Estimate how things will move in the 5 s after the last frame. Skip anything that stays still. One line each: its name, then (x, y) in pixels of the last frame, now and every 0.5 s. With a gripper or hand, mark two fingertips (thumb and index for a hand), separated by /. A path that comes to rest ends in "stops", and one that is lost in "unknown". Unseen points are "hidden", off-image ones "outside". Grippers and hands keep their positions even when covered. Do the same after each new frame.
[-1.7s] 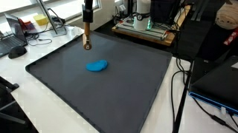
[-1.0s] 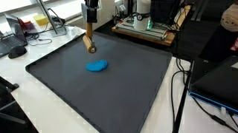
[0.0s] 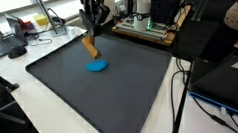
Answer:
wooden hand roller: (91, 45) (92, 58) (95, 63) (99, 66) (99, 69) (99, 72) (95, 74) (90, 71) (88, 64) (88, 59) (89, 59)
gripper: (88, 19)/(93, 28) (89, 38)/(97, 47) (93, 43)/(101, 52) (104, 52)/(111, 60) (107, 61)/(114, 67) (110, 65)/(116, 71) (103, 65)/(110, 71) (91, 54)/(99, 60) (84, 43)/(93, 47) (80, 37)/(89, 40) (81, 38)/(89, 41)

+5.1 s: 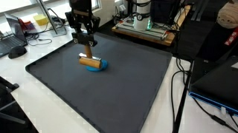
wooden hand roller: (90, 59) (93, 61) (97, 62) (98, 63) (98, 64) (98, 66) (95, 66) (92, 62) (88, 56) (85, 53) (83, 55)
white VR controller: hidden hidden hidden hidden hidden hidden hidden hidden hidden (192, 3) (186, 10)
human hand: outside outside outside outside outside outside outside outside outside (192, 2)/(197, 7) (182, 6)/(187, 17)
gripper: (81, 39)/(90, 41) (84, 41)/(93, 43) (92, 44)/(101, 47) (97, 46)/(106, 50) (99, 50)/(107, 54) (100, 51)/(109, 55) (91, 49)/(100, 52) (81, 43)/(90, 44) (75, 37)/(83, 36) (70, 36)/(77, 34) (66, 40)/(72, 38)

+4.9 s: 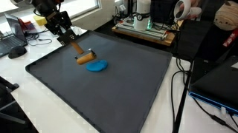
wooden hand roller: (83, 55) (82, 57) (81, 59) (81, 60) (81, 60) (80, 61) (82, 61) (80, 61) (77, 63) (84, 63) (93, 62)
white VR controller: (186, 10) hidden hidden hidden hidden (200, 3) hidden hidden hidden hidden hidden
human hand: (182, 6)/(187, 17) outside outside outside outside (196, 1)/(199, 9) (205, 0)/(207, 4) outside outside outside outside
gripper: (67, 40)/(73, 37) (64, 43)/(68, 40) (64, 47)/(68, 43) (65, 47)/(69, 44) (66, 49)/(69, 46) (65, 51)/(68, 47) (68, 52)/(70, 48) (66, 52)/(68, 48) (59, 50)/(62, 47) (67, 50)/(73, 48) (78, 47)/(86, 46)

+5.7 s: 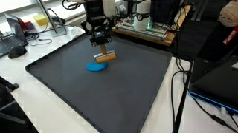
wooden hand roller: (105, 55) (106, 55) (105, 57) (103, 60) (104, 63) (105, 66) (105, 66) (105, 64) (105, 63) (104, 61) (103, 60)
gripper: (96, 41)/(104, 39) (97, 40)/(106, 39) (96, 43)/(105, 41) (93, 46)/(101, 44) (92, 50)/(100, 47) (93, 54)/(101, 51) (94, 57)/(102, 53) (95, 54)/(104, 51) (96, 49)/(104, 47) (96, 45)/(104, 43) (93, 44)/(101, 43)

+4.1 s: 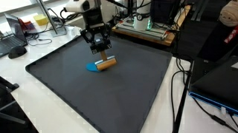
wooden hand roller: (105, 62) (104, 61) (102, 60) (102, 60) (102, 61) (102, 62) (102, 62) (102, 63) (102, 65) (104, 68) (104, 72)
gripper: (96, 48)/(104, 45) (95, 45)/(103, 43) (93, 45)/(101, 43) (93, 47)/(101, 45) (92, 49)/(100, 47) (91, 50)/(100, 48) (91, 51)/(99, 49) (91, 52)/(99, 50) (92, 54)/(100, 51) (93, 58)/(102, 55) (94, 61)/(102, 58)

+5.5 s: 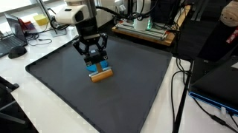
wooden hand roller: (101, 74) (104, 69) (102, 68) (100, 67) (98, 66) (97, 68) (98, 70) (98, 71) (98, 71) (98, 70) (98, 67)
gripper: (91, 60)/(100, 57) (93, 53)/(102, 51) (94, 48)/(104, 46) (92, 47)/(102, 46) (89, 48)/(98, 47) (89, 51)/(98, 50) (90, 54)/(98, 53) (90, 54)/(98, 53) (90, 55)/(98, 54) (89, 54)/(96, 53) (90, 51)/(98, 50)

